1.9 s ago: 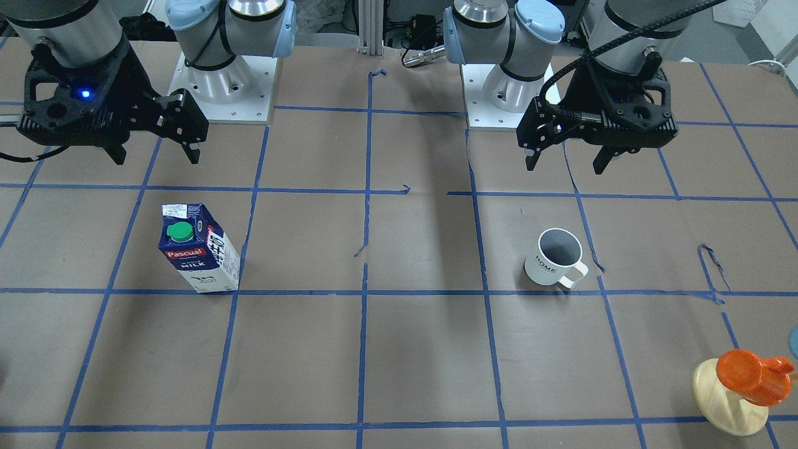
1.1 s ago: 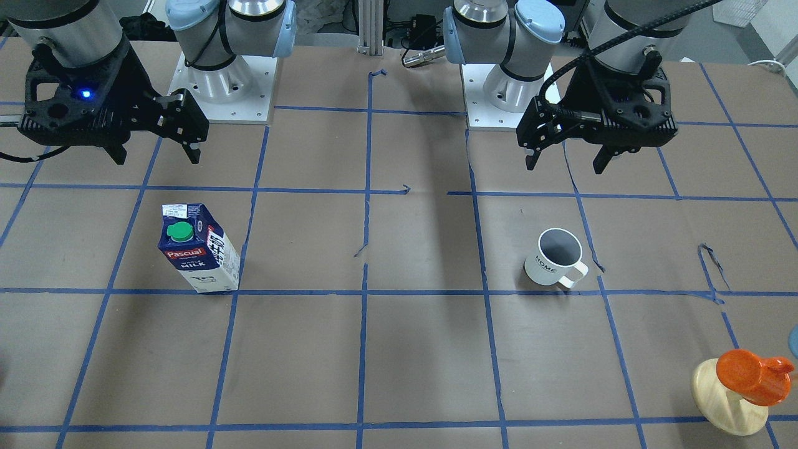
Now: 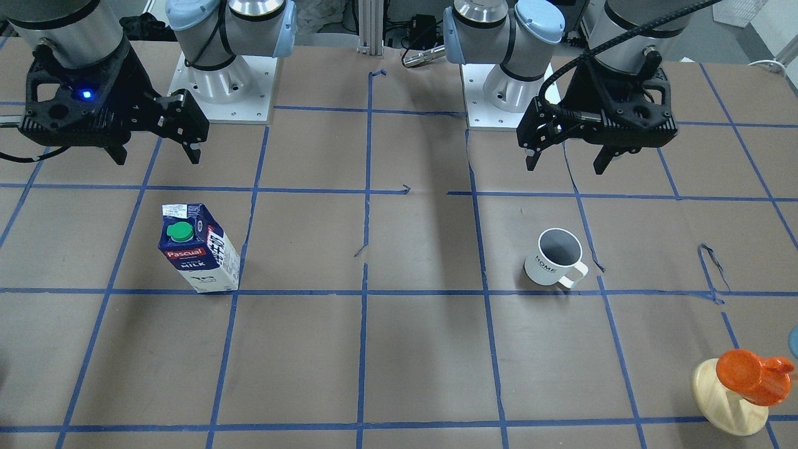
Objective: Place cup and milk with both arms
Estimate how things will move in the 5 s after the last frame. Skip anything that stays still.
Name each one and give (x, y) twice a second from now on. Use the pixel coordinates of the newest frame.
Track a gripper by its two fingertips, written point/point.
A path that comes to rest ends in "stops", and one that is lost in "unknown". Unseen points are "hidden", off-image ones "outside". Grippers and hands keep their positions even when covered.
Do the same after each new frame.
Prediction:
white mug: (556, 258) (556, 258) (556, 258) (556, 258) (556, 258) (555, 259) (553, 259) (494, 265) (429, 272) (394, 280) (381, 284)
robot's left gripper: (593, 170)/(532, 167) (600, 168)/(539, 166) (631, 183)/(579, 187) (625, 218)/(581, 223) (604, 233)/(563, 239) (591, 243)/(556, 249) (570, 251)/(568, 251) (528, 259)/(526, 259) (448, 261)/(446, 261) (404, 268)/(402, 268) (398, 269)/(391, 272)

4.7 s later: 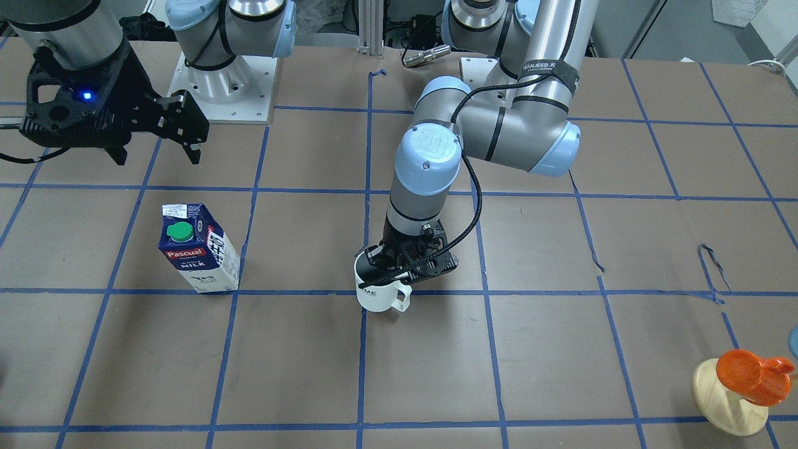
blue and white milk carton: (199, 248) (199, 248) (199, 248) (199, 248) (199, 248) (198, 250) (202, 255) (236, 272) (269, 290) (287, 284) (304, 278)
robot's left gripper: (399, 269)/(397, 270) (404, 267)/(383, 274) (462, 266)/(419, 276) (571, 232)/(515, 236) (599, 197)/(540, 202) (589, 190)/(528, 193) (586, 192)/(525, 195) stops
robot's right gripper: (194, 159)/(126, 160) (194, 159)/(126, 160) (194, 161)/(126, 161) (203, 202)/(141, 202) (210, 238)/(155, 238) (208, 238)/(164, 238) (200, 243)/(171, 242) (213, 267)/(183, 267) (272, 274)/(242, 273) (325, 262)/(297, 259) (335, 259)/(306, 257)

